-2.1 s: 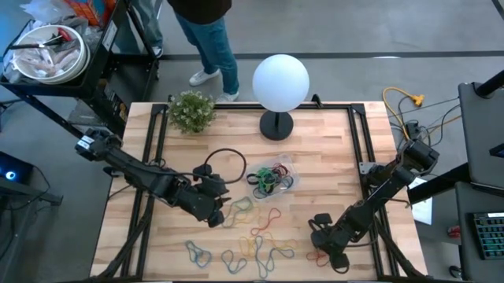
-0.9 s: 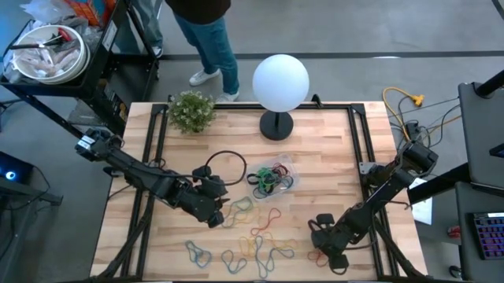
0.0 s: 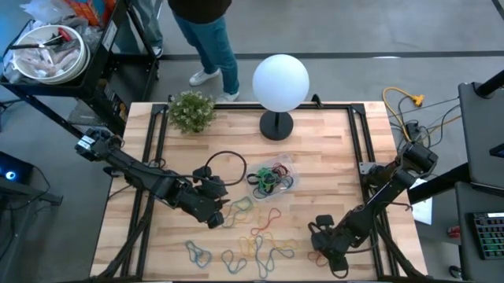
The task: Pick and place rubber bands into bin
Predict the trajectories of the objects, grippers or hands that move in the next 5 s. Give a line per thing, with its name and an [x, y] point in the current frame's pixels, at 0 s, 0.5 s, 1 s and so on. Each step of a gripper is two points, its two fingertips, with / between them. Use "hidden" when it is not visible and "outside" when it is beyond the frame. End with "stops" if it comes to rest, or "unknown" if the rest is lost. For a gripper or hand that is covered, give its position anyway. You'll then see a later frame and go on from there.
red rubber band: [317, 257] [317, 257] [317, 257] [317, 255] [313, 239] [299, 214] [286, 186] [278, 175] [275, 175] stops
robot's left gripper: [228, 194]/[229, 199] [228, 194]/[230, 199] [229, 194]/[230, 199] [229, 194]/[230, 200] [229, 195]/[230, 200] [230, 195]/[232, 201] [231, 196]/[233, 201] [232, 196]/[233, 201] [232, 196]/[233, 201] [230, 199]/[231, 204] [228, 209]/[228, 214]
robot's right gripper: [321, 251]/[320, 248] [322, 248]/[321, 245] [321, 248]/[320, 244] [320, 242]/[320, 242] [314, 226]/[314, 226] [302, 205]/[302, 205] [289, 172]/[289, 172] [284, 160]/[284, 160] [283, 163]/[283, 163] [279, 172]/[281, 166] [284, 201]/[284, 194]

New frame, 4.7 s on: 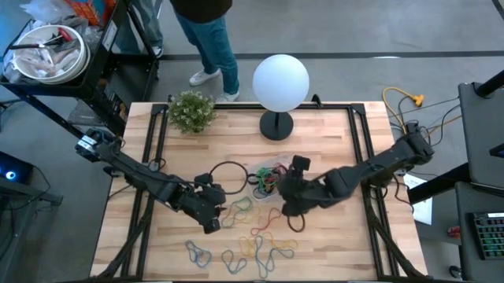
robot's left gripper: [225, 202]/[226, 207] [228, 214]/[228, 219] [236, 209]/[236, 214] [239, 202]/[238, 207] [238, 203]/[237, 208] [237, 206]/[237, 206] [236, 202]/[236, 202] [235, 202]/[235, 202] [237, 205]/[237, 205] stops
robot's right gripper: [278, 184]/[280, 177] [287, 207]/[288, 200] [295, 210]/[296, 205] [298, 214]/[299, 210] stops

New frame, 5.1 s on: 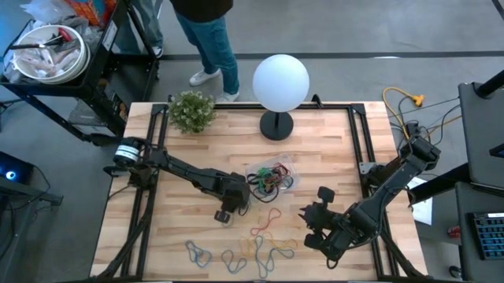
green rubber band: [243, 204] [243, 204] [243, 204] [241, 202] [244, 196] [255, 187] [260, 184] [264, 182] stops
robot's left gripper: [238, 203]/[236, 208] [234, 205]/[234, 206] [235, 203]/[235, 203] [235, 202]/[235, 202] [245, 196]/[245, 196] [255, 189]/[255, 189] [263, 176]/[263, 176] [266, 177]/[266, 177] [266, 177]/[266, 178] [265, 175]/[266, 181] [239, 193]/[239, 199]

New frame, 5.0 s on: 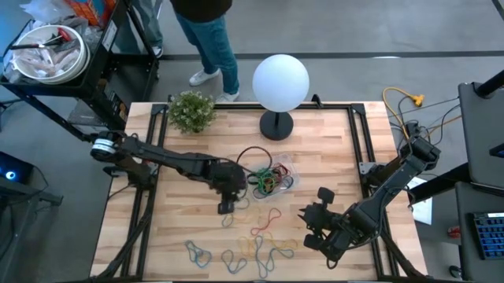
blue rubber band: [202, 258] [202, 258] [202, 258] [202, 258] hidden hidden hidden [220, 238] [238, 217] [260, 189] [266, 179]
robot's left gripper: [239, 193]/[239, 199] [218, 226]/[217, 232] [207, 241]/[206, 248] [206, 244]/[205, 251] [205, 248]/[204, 255] [205, 248]/[204, 254] [204, 249]/[204, 249] [213, 241]/[213, 241] [239, 210]/[239, 210] [259, 178]/[259, 178] [260, 174]/[260, 174]

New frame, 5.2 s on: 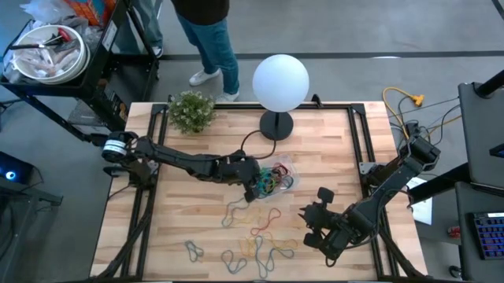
yellow rubber band: [281, 242] [281, 242] [281, 242] [281, 242] [281, 242] [281, 242] [282, 236] [277, 215] [273, 194] hidden hidden
robot's left gripper: [260, 175]/[261, 176] [260, 183]/[261, 186] [256, 190]/[257, 194] [255, 195]/[255, 199] [255, 195]/[255, 199] [254, 197]/[254, 201] [253, 198]/[253, 202] [247, 206]/[247, 210] [238, 218]/[238, 222] [229, 225]/[229, 229] [230, 223]/[230, 227]
robot's right gripper: [299, 213]/[300, 210] [292, 239]/[292, 235] [292, 246]/[291, 243] [289, 241]/[288, 237] [292, 241]/[292, 237] [295, 239]/[295, 239] [290, 228]/[290, 228] [286, 198]/[286, 198] [283, 167]/[283, 167] [284, 158]/[284, 158] [276, 168]/[276, 168]

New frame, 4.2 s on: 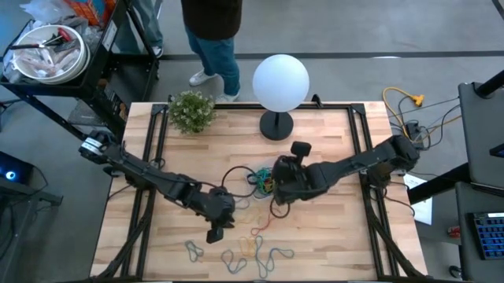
gray rubber band: [235, 212] [235, 212] [235, 212] [235, 212] [235, 212] [235, 212] [235, 212] [235, 212] [235, 212] [234, 208] [232, 201]
robot's left gripper: [234, 222]/[234, 226] [229, 225]/[229, 229] [230, 223]/[230, 227] [230, 223]/[231, 227] [231, 221]/[231, 225] [221, 223]/[222, 227] [223, 211]/[224, 215] [231, 207]/[233, 211] [232, 200]/[233, 204] [229, 201]/[230, 204] [226, 199]/[226, 199]
robot's right gripper: [283, 158]/[283, 158] [281, 164]/[281, 164] [275, 170]/[275, 170] [272, 170]/[273, 166] [273, 165]/[275, 159] [277, 164]/[279, 158] [282, 200]/[283, 195] [287, 211]/[288, 208] stops

